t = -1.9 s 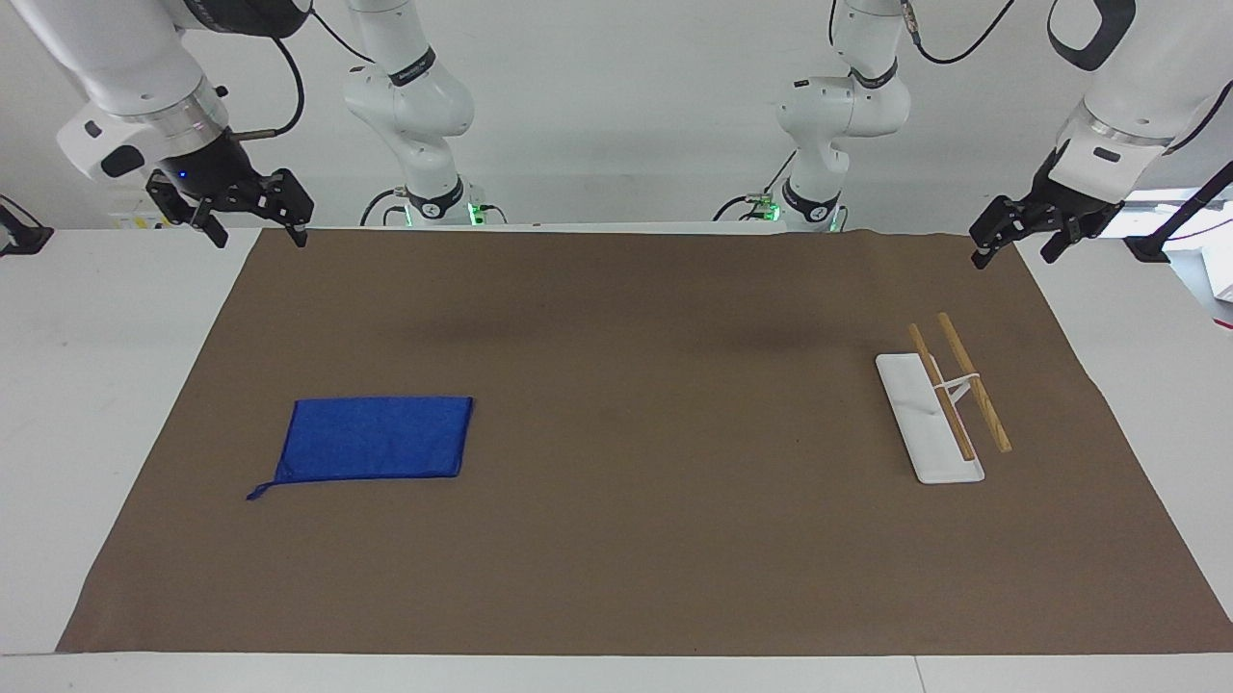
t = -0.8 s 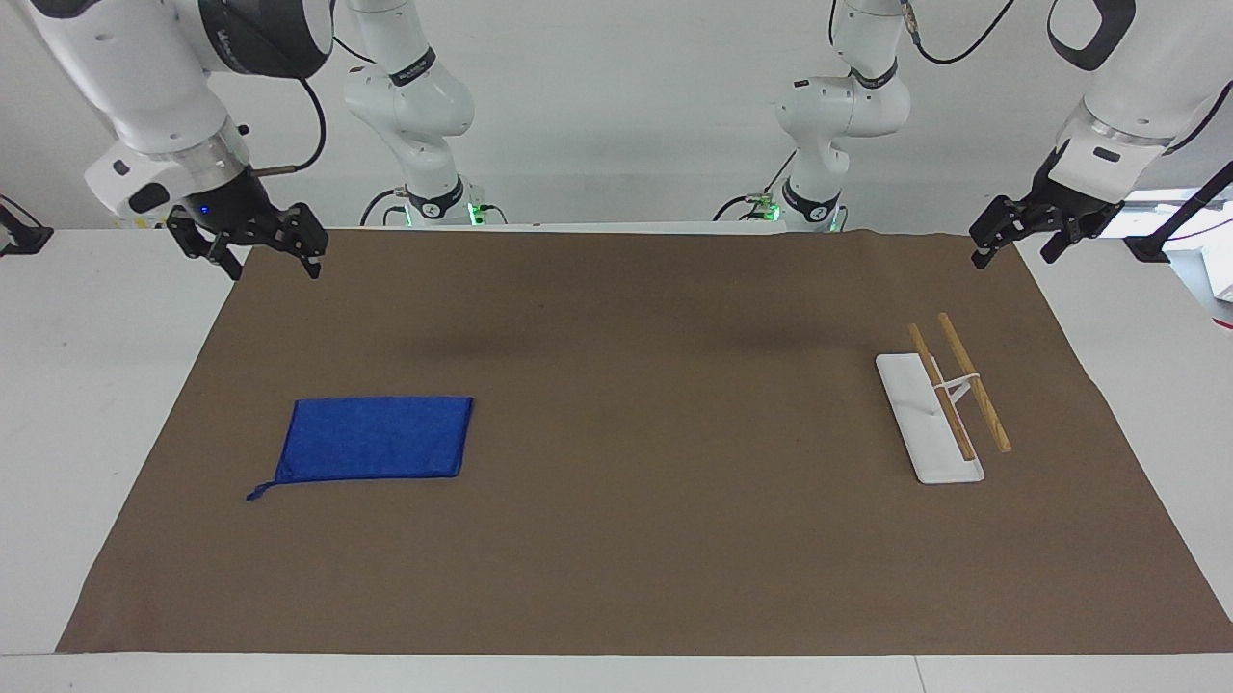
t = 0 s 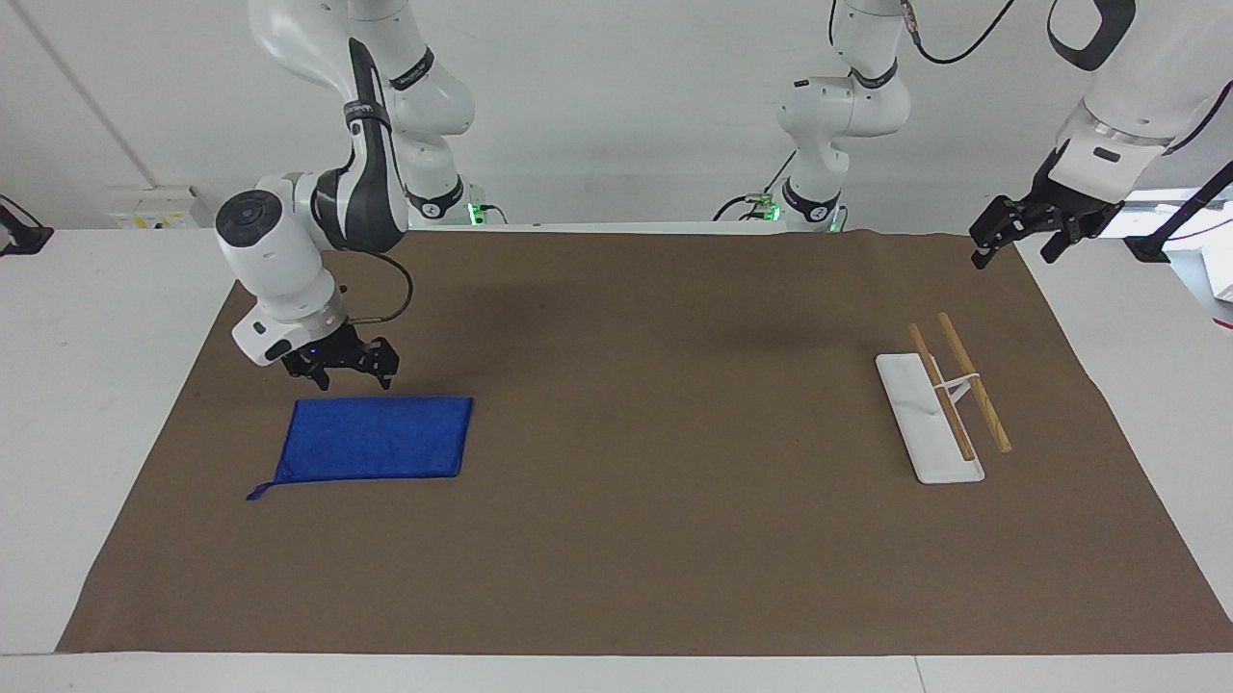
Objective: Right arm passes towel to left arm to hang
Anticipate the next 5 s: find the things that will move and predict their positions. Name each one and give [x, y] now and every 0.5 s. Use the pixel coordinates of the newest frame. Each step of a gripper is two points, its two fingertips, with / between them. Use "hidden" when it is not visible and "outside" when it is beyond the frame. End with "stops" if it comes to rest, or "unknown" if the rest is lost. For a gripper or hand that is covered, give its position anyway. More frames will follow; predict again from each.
blue towel: [376, 437] [376, 437] [376, 437] [375, 437] [374, 437] [376, 431] [405, 404] [525, 369] [641, 341] [701, 325] [716, 320]
robot's left gripper: [982, 263]/[1047, 257] [982, 263]/[1047, 257] [982, 263]/[1047, 257] [982, 263]/[1047, 257] [984, 263]/[1048, 256] [992, 257]/[1054, 249] [964, 265]/[1018, 246] [939, 294]/[980, 265] [897, 320]/[917, 281] [830, 324]/[840, 289] [802, 337]/[809, 311]
robot's right gripper: [330, 387]/[386, 386] [351, 412]/[403, 410] [353, 411]/[402, 408] [356, 409]/[403, 406] [367, 410]/[394, 408] [377, 408]/[380, 408] [380, 370]/[383, 370] [521, 329]/[524, 329] [643, 297]/[645, 298] [702, 285]/[703, 287] [711, 281]/[712, 283]

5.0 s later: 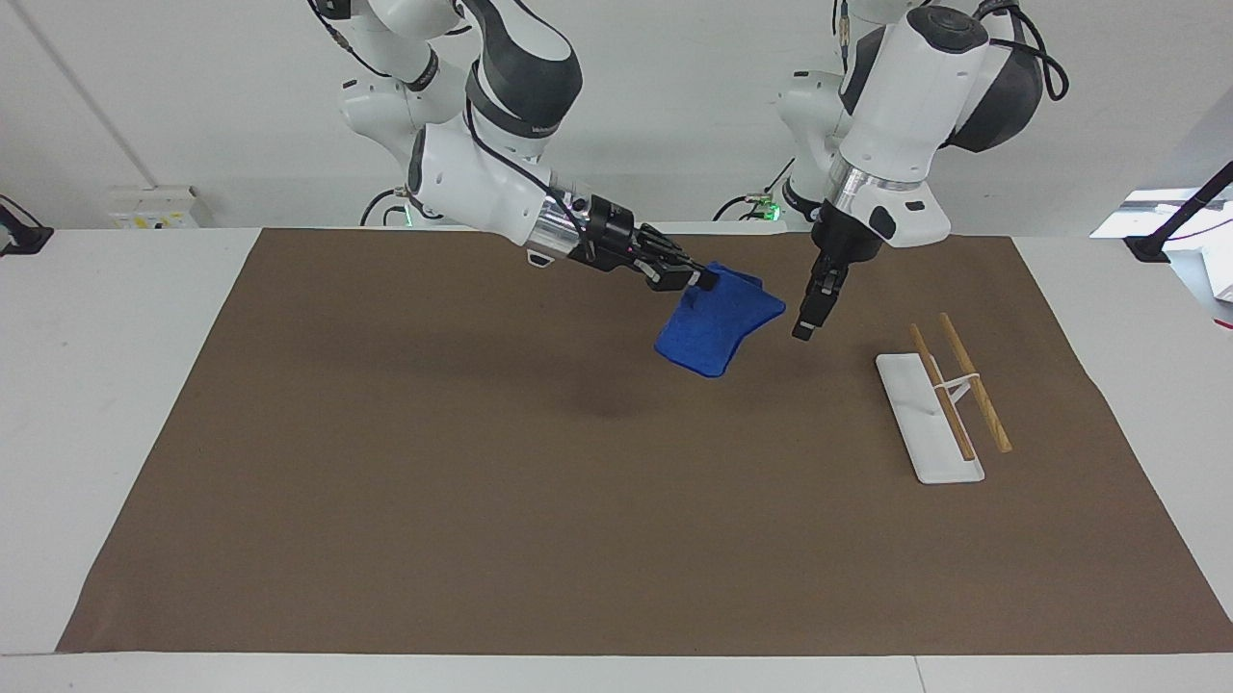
blue towel: [717, 320] [717, 318] [717, 318] [718, 318] [725, 320] [758, 335] [882, 368] [950, 376] [980, 390] [958, 406] [956, 408]
robot's left gripper: [801, 336]/[808, 312] [774, 318]/[784, 296] [775, 313]/[785, 290] [776, 308]/[781, 297] [778, 303]/[779, 302] [817, 299]/[817, 298] [932, 303]/[932, 302] [1068, 341]/[1068, 340] [1084, 337]/[1085, 337] [1064, 353]/[1084, 330] [1033, 315]/[1074, 285]
robot's right gripper: [713, 280]/[714, 282] [720, 278]/[721, 280] [720, 278]/[721, 280] [720, 278]/[721, 280] [722, 277]/[723, 279] [708, 273]/[724, 289] [593, 319]/[640, 333] [373, 323]/[433, 332] [251, 233]/[322, 242] [216, 233]/[291, 236] [244, 244]/[317, 243]

